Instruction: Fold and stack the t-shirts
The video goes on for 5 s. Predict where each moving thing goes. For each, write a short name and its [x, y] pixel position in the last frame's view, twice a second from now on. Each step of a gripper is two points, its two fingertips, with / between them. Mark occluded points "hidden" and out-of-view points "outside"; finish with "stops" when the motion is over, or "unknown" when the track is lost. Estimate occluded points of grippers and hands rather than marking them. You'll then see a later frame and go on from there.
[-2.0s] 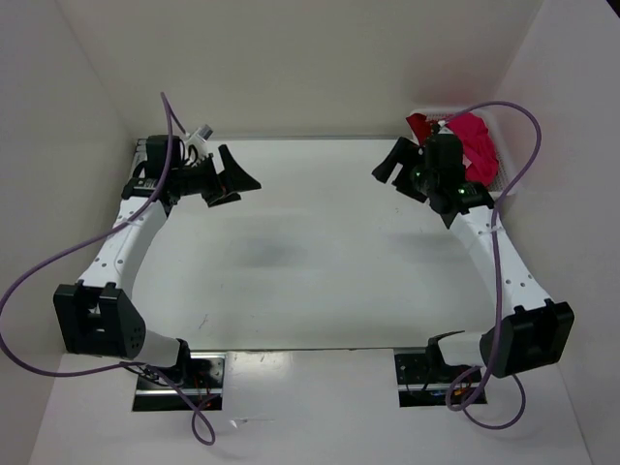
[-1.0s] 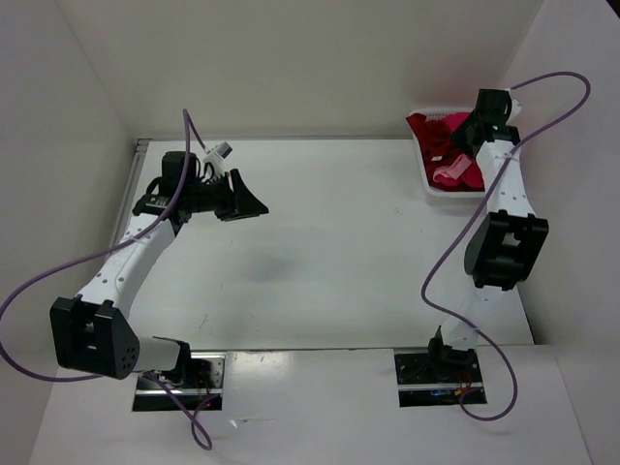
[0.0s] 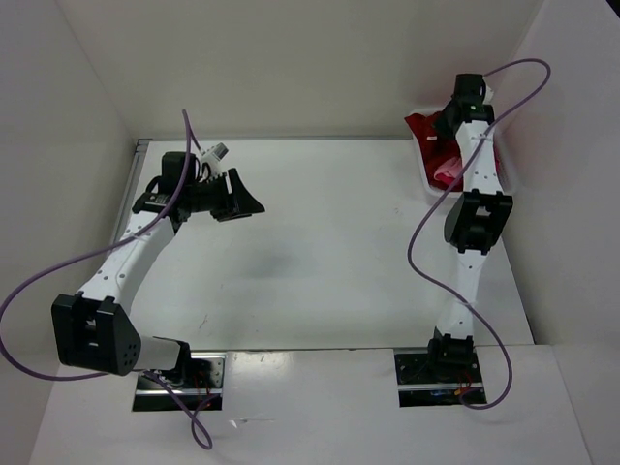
dark red t-shirt: [441, 145] [374, 160] [307, 175] [305, 208] [319, 202] [320, 201] [306, 199] [306, 209] [307, 211] [307, 211] [299, 218]
robot's left gripper: [252, 212]/[264, 208] [252, 184]/[266, 178] [231, 192]/[243, 180] [190, 189]/[205, 174] [224, 245]/[244, 233] [241, 234]/[247, 230] [229, 180]/[229, 180] [204, 164]/[215, 153] [195, 239]/[208, 222] [219, 244]/[219, 244] [199, 267]/[213, 252]
robot's right gripper: [437, 131]/[437, 131] [476, 5]/[476, 5] outside [376, 141]/[379, 145] [362, 181]/[363, 182] [321, 206]/[336, 209] [353, 222]/[353, 222] [367, 282]/[367, 282] [364, 284]/[365, 285] [359, 274]/[360, 275] [374, 273]/[381, 278]

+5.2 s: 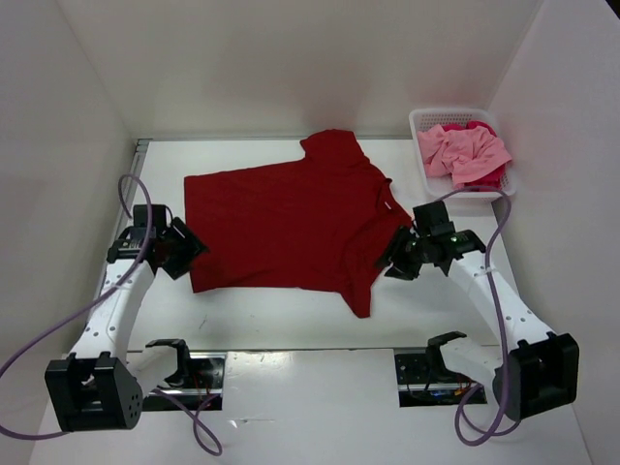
dark red t-shirt: [294, 223] [294, 223] [296, 208] [300, 193] [301, 183] [290, 208] stops
robot's left gripper: [192, 266]/[208, 249] [202, 242]/[216, 228] [213, 210]/[213, 210] [197, 186]/[197, 186] [163, 142]/[163, 142] [177, 149]/[177, 149] [185, 178]/[203, 158] [184, 250]/[186, 246] [183, 254]/[185, 246] [182, 243]/[182, 243] [174, 212]/[174, 212]
robot's right gripper: [375, 265]/[385, 272] [371, 224]/[381, 230] [375, 202]/[375, 203] [371, 164]/[371, 164] [401, 126]/[401, 126] [387, 137]/[387, 137] [375, 149]/[382, 154] [355, 233]/[357, 234] [355, 239]/[360, 241] [360, 254]/[372, 262] [374, 270]/[384, 280]

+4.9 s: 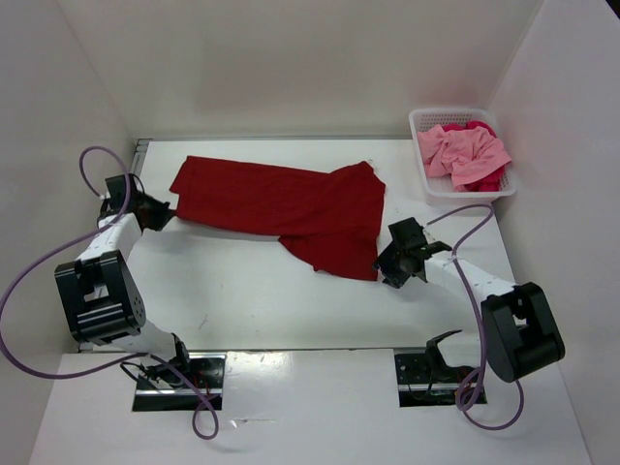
dark red t-shirt: [289, 208] [291, 210] [291, 210] [305, 199] [310, 163] [284, 222] [285, 165] [296, 123] [290, 204] [291, 207] [289, 198]
robot's left gripper: [173, 212]/[173, 212] [182, 213]/[182, 213] [183, 207]/[183, 207] [219, 146]/[219, 146] [85, 35]/[85, 35] [156, 115]/[156, 115] [140, 65]/[140, 65] [149, 108]/[149, 108] [179, 244]/[179, 244] [178, 233]/[178, 233] [182, 219]/[182, 219]
robot's right gripper: [374, 269]/[384, 279] [371, 274]/[378, 281] [370, 271]/[370, 271] [402, 160]/[402, 160] [538, 26]/[538, 26] [397, 52]/[397, 52] [415, 31]/[415, 31] [430, 96]/[430, 96] [397, 252]/[397, 252] [387, 240]/[387, 240] [380, 190]/[380, 190]

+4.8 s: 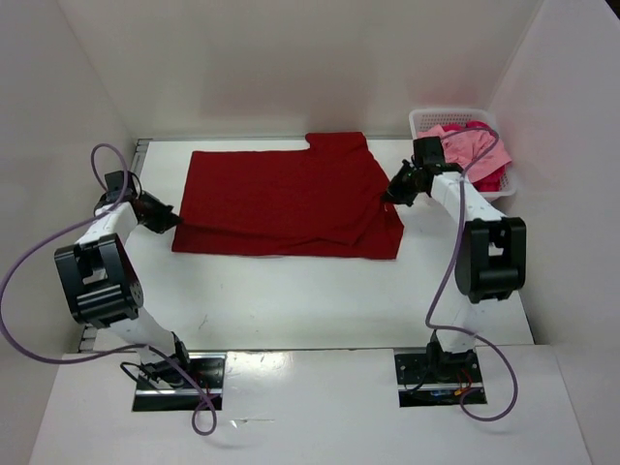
dark red t-shirt: [289, 201] [289, 195] [289, 195] [289, 195] [289, 195] [294, 210] stops
robot's left gripper: [181, 219]/[181, 219] [183, 212]/[183, 212] [170, 222]/[176, 209] [178, 245]/[182, 236] [180, 242]/[180, 242] [176, 274]/[182, 261] [220, 228]/[220, 228] [246, 233]/[246, 233] [245, 239]/[245, 239] [243, 239]/[243, 239] [238, 232]/[238, 232]
robot's right gripper: [382, 199]/[382, 199] [378, 175]/[378, 175] [384, 200]/[385, 201] [391, 236]/[399, 242] [397, 237]/[397, 237] [401, 252]/[409, 262] [361, 230]/[364, 232] [353, 236]/[360, 240] [349, 230]/[353, 233] [324, 197]/[328, 199] [342, 210]/[345, 212]

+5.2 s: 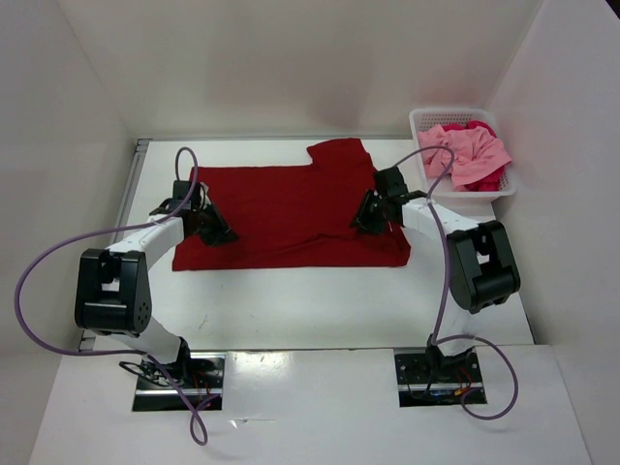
dark red t-shirt: [294, 212] [294, 212] [294, 212] [294, 212] [294, 212] [294, 212] [294, 214] [297, 235] stops
robot's left gripper: [237, 238]/[237, 238] [237, 239]/[237, 239] [237, 239]/[237, 239] [237, 239]/[237, 239] [237, 234]/[237, 234] [249, 238]/[250, 238] [241, 259]/[242, 258] [236, 291]/[238, 289] [215, 179]/[215, 179] [190, 179]/[198, 173] [194, 188]/[202, 184]
robot's right gripper: [350, 227]/[357, 231] [349, 234]/[356, 238] [347, 230]/[347, 230] [333, 209]/[333, 209] [324, 195]/[326, 197] [335, 231]/[335, 231] [344, 249]/[344, 249] [349, 281]/[349, 281] [331, 223]/[331, 223] [329, 232]/[331, 233] [327, 231]/[330, 232]

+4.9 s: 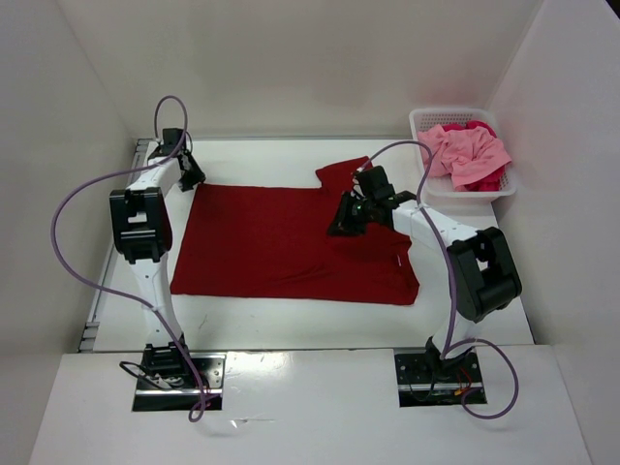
dark red t-shirt: [297, 239] [297, 239] [297, 239] [297, 239] [297, 239] [297, 239] [297, 241] [295, 246] [293, 250] [294, 258] [294, 262]
robot's left gripper: [193, 187]/[200, 183] [194, 188]/[202, 184] [200, 185]/[200, 185] [201, 190]/[201, 190] [201, 190]/[201, 190] [205, 190]/[205, 190] [205, 190]/[205, 190] [200, 183]/[200, 183] [197, 198]/[197, 198] [183, 213]/[183, 213] [173, 236]/[179, 229]
robot's right gripper: [328, 232]/[330, 233] [326, 231]/[329, 232] [318, 204]/[324, 206] [347, 159]/[356, 163] [359, 155]/[371, 159] [361, 158]/[372, 162] [362, 159]/[362, 159] [370, 163]/[370, 163] [385, 219]/[385, 219] [395, 247]/[395, 247] [402, 268]/[405, 270]

